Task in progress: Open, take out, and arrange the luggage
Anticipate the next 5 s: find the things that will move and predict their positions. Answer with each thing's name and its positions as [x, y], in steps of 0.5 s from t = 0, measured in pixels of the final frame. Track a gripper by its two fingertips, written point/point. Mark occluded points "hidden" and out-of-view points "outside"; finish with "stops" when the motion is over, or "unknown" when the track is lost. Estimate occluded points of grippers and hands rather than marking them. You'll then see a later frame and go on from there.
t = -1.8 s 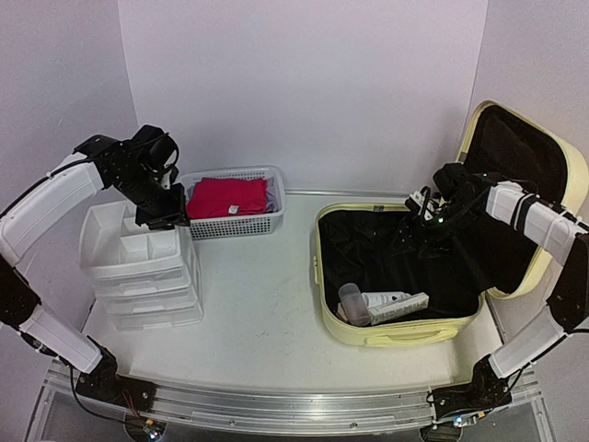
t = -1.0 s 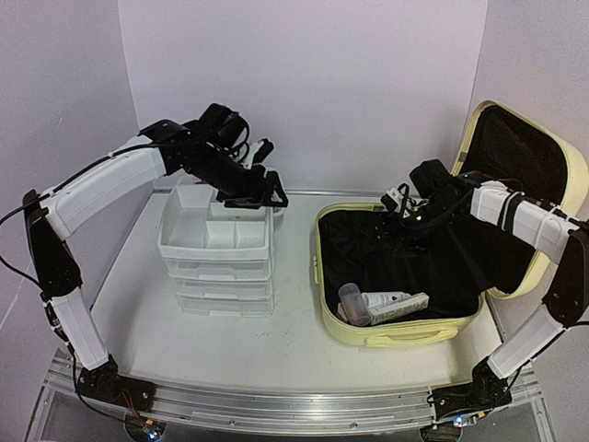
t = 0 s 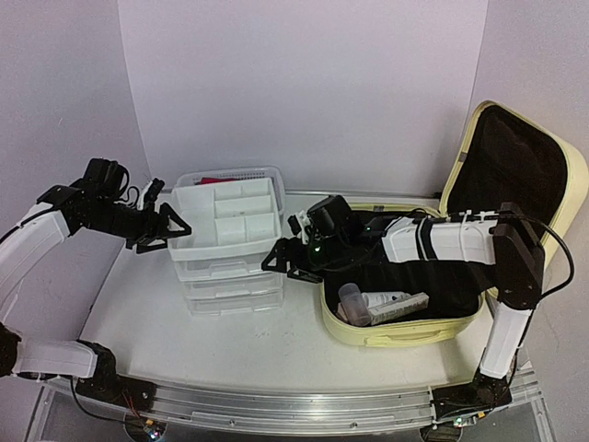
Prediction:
white plastic drawer organizer: [226, 245] [232, 239] [232, 239] [238, 242] [251, 241] [254, 240] stops
robot's left gripper: [173, 242]/[191, 231] [195, 246]/[209, 238] [149, 157]/[173, 143] [186, 223]/[204, 207] [155, 209]/[168, 195] [210, 228]/[212, 224] [231, 240]/[233, 235] [199, 238]/[202, 231] [223, 248]/[224, 246] [237, 256]/[238, 253] [206, 257]/[207, 253]
robot's right gripper: [264, 266]/[288, 274] [292, 221]/[318, 237] [282, 225]/[309, 240] [264, 211]/[284, 236] [293, 204]/[313, 227] [314, 209]/[336, 229] [298, 222]/[322, 240] [341, 210]/[366, 227] [344, 216]/[369, 231] [344, 221]/[369, 235] [349, 229]/[374, 243]

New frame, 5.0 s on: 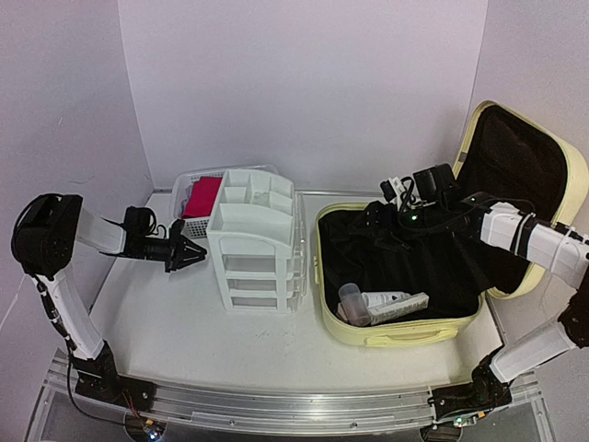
white plastic drawer organizer: [256, 240] [259, 240] [260, 240] [262, 240] [263, 240] [263, 240] [263, 240] [252, 243] [244, 244] [240, 245] [237, 247]
robot's left gripper: [206, 256]/[207, 252] [231, 268]/[232, 265] [238, 276]/[240, 272] [223, 277]/[229, 268] [172, 201]/[185, 189] [206, 219]/[224, 214] [214, 221]/[226, 220] [204, 222]/[212, 223] [193, 224]/[200, 226] [190, 225]/[196, 226] [183, 226]/[189, 227]
robot's right gripper: [349, 229]/[374, 242] [350, 228]/[375, 242] [351, 228]/[376, 242] [351, 231]/[376, 245] [352, 237]/[377, 251] [351, 239]/[377, 252] [347, 243]/[373, 255] [317, 247]/[349, 254] [290, 232]/[326, 242] [288, 239]/[327, 245] [301, 244]/[340, 247]

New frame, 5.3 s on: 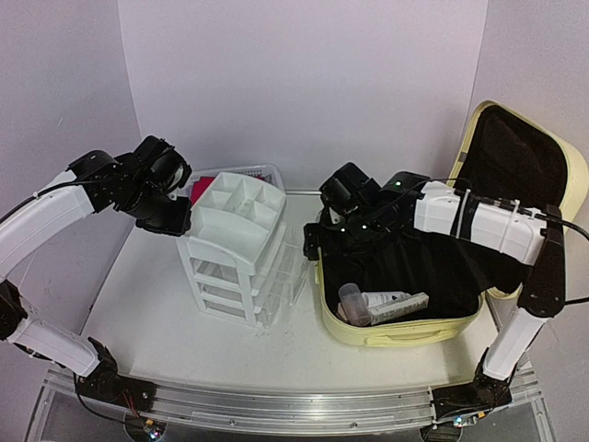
white plastic drawer organizer: [236, 249] [234, 249] [234, 249] [234, 249] [234, 249] [233, 249] [232, 250] [232, 250] [232, 249] [226, 249] [224, 250]
translucent plastic cup: [354, 305] [354, 305] [354, 306] [357, 293] [340, 249] [299, 242] [283, 248] [288, 255] [286, 255] [260, 252] hidden
robot's right gripper: [306, 251]/[346, 248] [349, 274]/[385, 267] [341, 299]/[363, 295] [341, 303]/[360, 300] [332, 235]/[350, 243] [277, 214]/[291, 229] [268, 213]/[294, 236] [311, 223]/[339, 229] [306, 261]/[320, 264] [263, 248]/[280, 254] [272, 252]/[289, 257]

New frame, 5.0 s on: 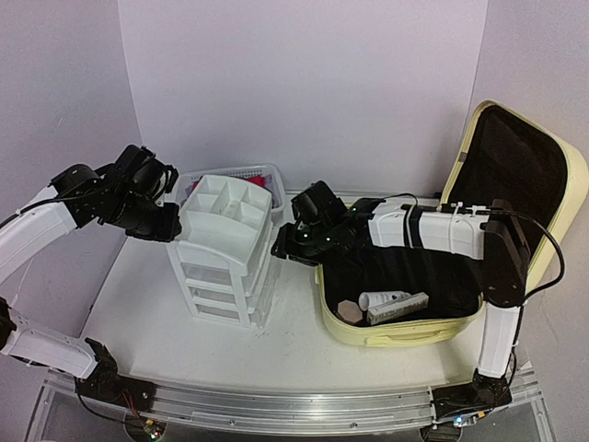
white bottle: [385, 300] [385, 300] [385, 300] [385, 300] [384, 297] [383, 294] [380, 284] [350, 262] [287, 259] [275, 268] [266, 272]
long white carton: [399, 308] [399, 308] [399, 308] [399, 308] [397, 308] [396, 308] [392, 305] [379, 297] [372, 297] stops
robot's right gripper: [273, 252]/[290, 257] [284, 264]/[302, 267] [291, 270]/[321, 265] [374, 254]/[411, 269] [380, 279]/[402, 300] [374, 280]/[391, 301] [377, 287]/[386, 297] [334, 257]/[345, 266] [275, 253]/[288, 260] [267, 256]/[285, 264] [280, 236]/[320, 246]

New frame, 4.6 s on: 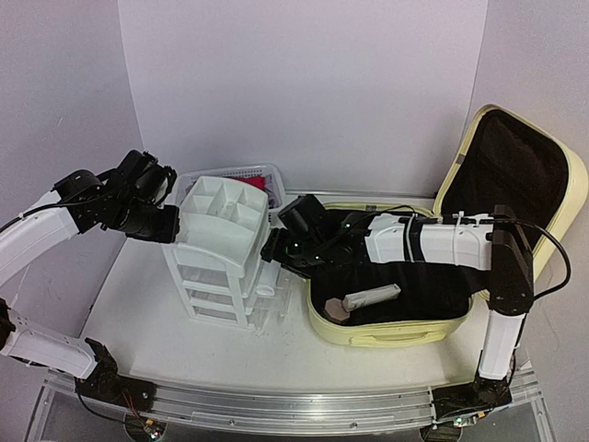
long white carton: [372, 297] [372, 297] [372, 297] [372, 297] [372, 298] [372, 299] [372, 299] [372, 299] [372, 294] [330, 258] [301, 262]
robot's right gripper: [263, 252]/[287, 263] [317, 233]/[358, 246] [382, 272]/[413, 295] [377, 284]/[398, 305] [374, 289]/[391, 308] [377, 291]/[389, 306] [387, 281]/[397, 295] [375, 291]/[386, 305] [376, 288]/[381, 295] [333, 245]/[341, 251] [276, 253]/[286, 258]

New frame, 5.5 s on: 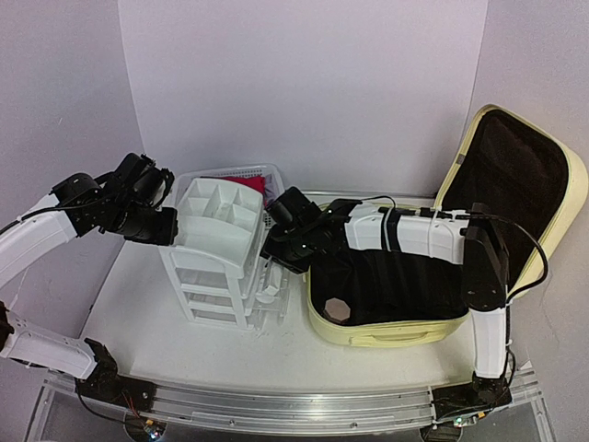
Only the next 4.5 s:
long white carton: [275, 269] [277, 269] [280, 268] [276, 271] [270, 274] [271, 274] [262, 274] hidden hidden hidden
robot's right gripper: [264, 253]/[283, 262] [260, 248]/[287, 261] [280, 246]/[305, 254] [286, 262]/[301, 266] [281, 263]/[303, 267] [304, 260]/[305, 260] [287, 274]/[287, 274] [257, 266]/[259, 267] [265, 275]/[278, 278] [271, 280]/[286, 282]

